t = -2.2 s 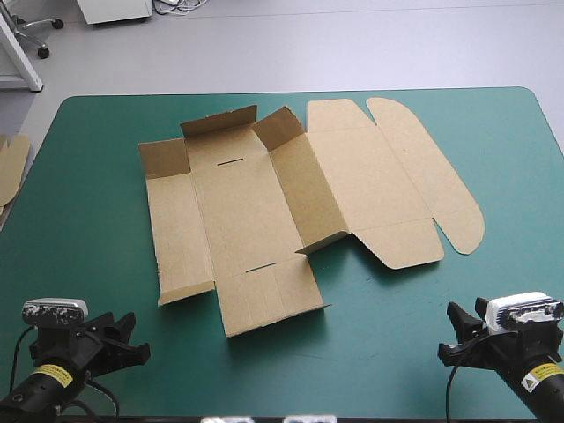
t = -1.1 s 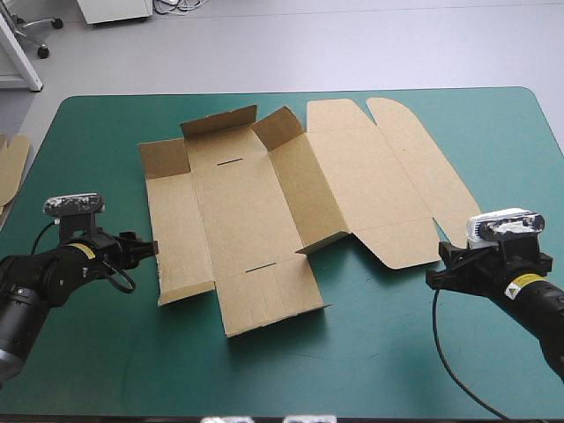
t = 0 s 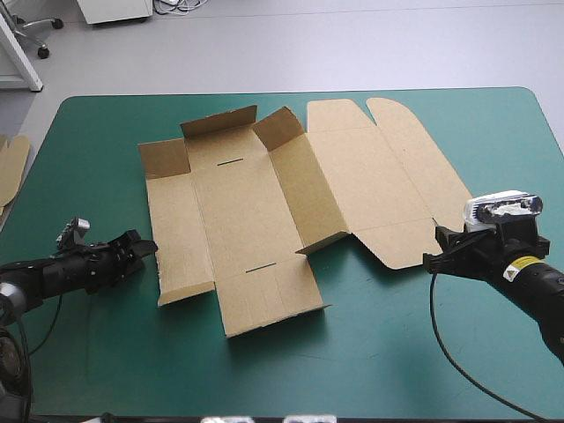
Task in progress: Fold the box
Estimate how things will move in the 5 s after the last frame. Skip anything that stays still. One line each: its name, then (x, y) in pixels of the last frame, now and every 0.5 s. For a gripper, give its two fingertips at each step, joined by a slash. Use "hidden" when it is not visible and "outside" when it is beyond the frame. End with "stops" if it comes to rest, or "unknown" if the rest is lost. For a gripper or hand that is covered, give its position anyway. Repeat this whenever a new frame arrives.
brown cardboard box: (301, 204) (303, 203) (305, 203) (306, 203) (307, 222) (288, 247) (279, 253) (287, 237) (300, 238) (322, 260) (336, 271)
left gripper: (157, 246)/(144, 263) (180, 231)/(171, 246) (183, 223)/(178, 233) (186, 215)/(184, 221) (186, 201)/(185, 205) (197, 174)/(195, 176) (226, 136)/(224, 135) (264, 113)/(264, 109) (292, 120)/(292, 115) (318, 136)/(318, 132) (323, 147)/(322, 143)
right gripper: (435, 229)/(440, 226) (436, 232)/(441, 229) (435, 232)/(440, 229) (435, 232)/(439, 229) (435, 229)/(440, 226) (435, 227)/(440, 225) (440, 221)/(444, 219) (469, 212)/(474, 210) (497, 218)/(501, 215) (498, 229)/(502, 226) (522, 152)/(526, 148)

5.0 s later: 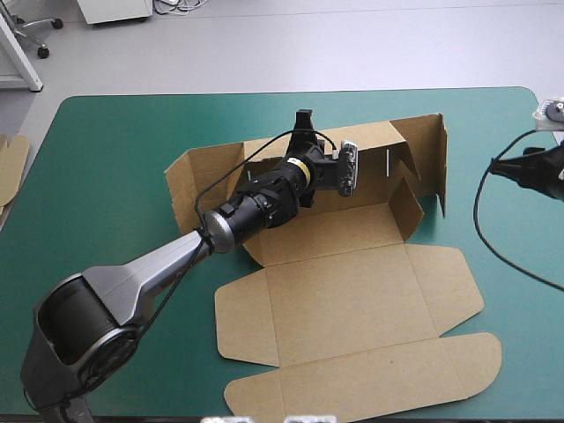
brown cardboard box: (337, 271) (320, 261) (307, 253) (310, 257) (312, 260) stops
left gripper: (323, 147)/(323, 143) (317, 144)/(316, 139) (311, 142)/(311, 137) (312, 146)/(312, 142) (313, 149)/(313, 145) stops
right gripper: (523, 152)/(526, 149) (505, 131)/(509, 128) (487, 113)/(490, 109) (462, 107)/(463, 102) (437, 108)/(437, 103) (418, 121)/(418, 117) (413, 131)/(413, 127) (408, 154)/(408, 150) (399, 174)/(399, 169) (391, 186)/(391, 181) (397, 179)/(397, 175)

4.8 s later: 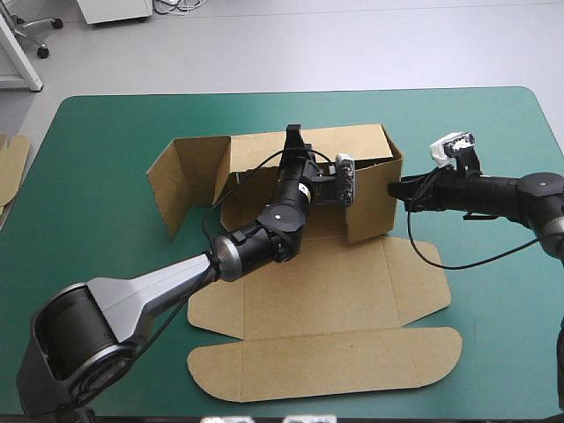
right gripper: (389, 191)/(389, 187) (406, 165)/(406, 161) (424, 139)/(424, 135) (442, 113)/(442, 108) (427, 122)/(427, 117) (410, 132)/(410, 127) (401, 163)/(401, 159) (393, 188)/(393, 184) (391, 192)/(391, 187) (375, 193)/(376, 189) (367, 184)/(368, 179)

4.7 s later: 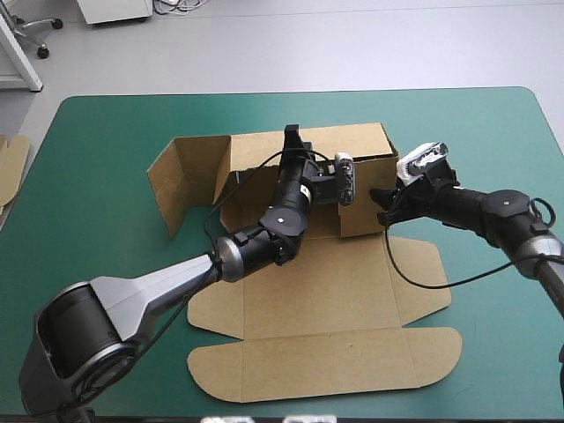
brown cardboard box: (308, 262) (308, 260) (309, 261) (312, 270) (315, 272) (316, 269) (321, 269) (325, 269) (331, 270) (338, 280) (329, 293)
left gripper: (311, 151)/(311, 146) (310, 150)/(310, 145) (309, 153)/(309, 144) (315, 175)/(311, 143) (311, 179)/(304, 137) (261, 143)/(242, 89) (201, 156)/(190, 126) (142, 169)/(138, 164) (86, 183)/(89, 199) (77, 201)/(77, 220) (78, 204)/(77, 224)
right gripper: (370, 194)/(371, 189) (365, 179)/(367, 175) (362, 166)/(365, 162) (367, 165)/(374, 159) (368, 164)/(382, 158) (374, 167)/(385, 162) (383, 163)/(392, 159) (391, 159)/(398, 157) (400, 156)/(406, 154) (408, 160)/(413, 158) (388, 180)/(394, 178)

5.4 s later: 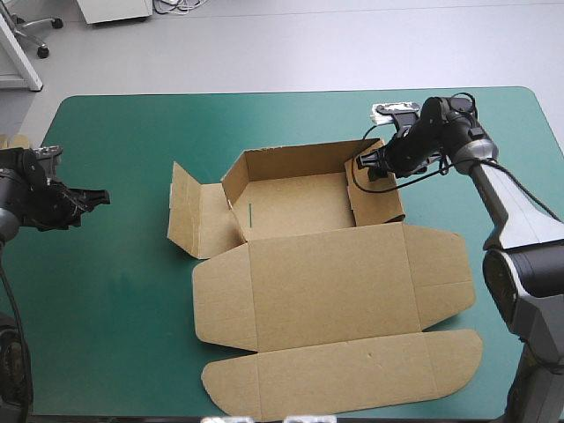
brown cardboard box: (328, 280) (328, 280) (328, 280) (328, 280) (328, 280) (327, 280) (326, 278) (321, 248) (315, 218) (310, 215) (318, 213)
left gripper: (78, 204)/(78, 224) (76, 199)/(75, 218) (84, 189)/(85, 209) (86, 189)/(86, 209) (88, 190)/(87, 210) (88, 191)/(87, 211) (87, 191)/(86, 211) (87, 182)/(86, 199) (119, 169)/(117, 184) (165, 161)/(163, 173) (202, 138)/(202, 143)
right gripper: (371, 178)/(385, 174) (397, 165)/(411, 166) (435, 172)/(440, 168) (403, 171)/(408, 168) (377, 173)/(382, 170) (369, 176)/(375, 174) (371, 179)/(379, 176) (381, 159)/(388, 158) (390, 136)/(395, 137) (388, 132)/(393, 133) (388, 130)/(393, 131)

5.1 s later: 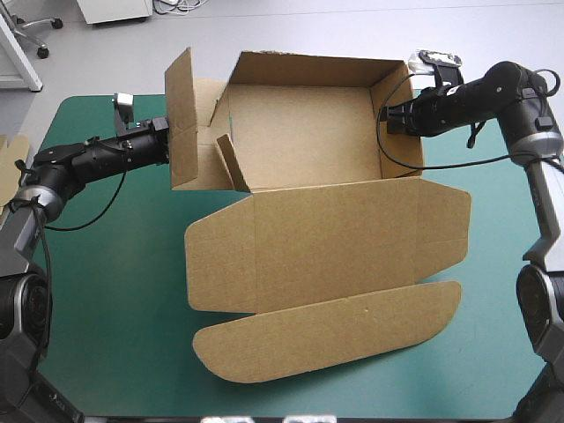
brown cardboard box: (319, 212) (322, 211) (328, 212) (335, 213) (333, 210) (329, 213) (322, 216) (316, 218) (309, 222) (307, 226) (305, 231)
left gripper: (207, 135)/(207, 139) (211, 131)/(211, 135) (232, 123)/(232, 128) (253, 116)/(253, 120) (249, 117)/(249, 121) (255, 125)/(255, 129) (253, 128)/(253, 132) (251, 130)/(250, 135) (247, 137)/(245, 142) (243, 144)/(239, 148) (234, 144)/(229, 145)
right gripper: (388, 130)/(393, 130) (390, 130)/(396, 131) (395, 130)/(401, 131) (401, 130)/(406, 131) (401, 131)/(406, 132) (394, 132)/(399, 133) (389, 135)/(394, 136) (383, 138)/(389, 139) (376, 142)/(381, 143) (374, 146)/(380, 147) (374, 152)/(379, 152)

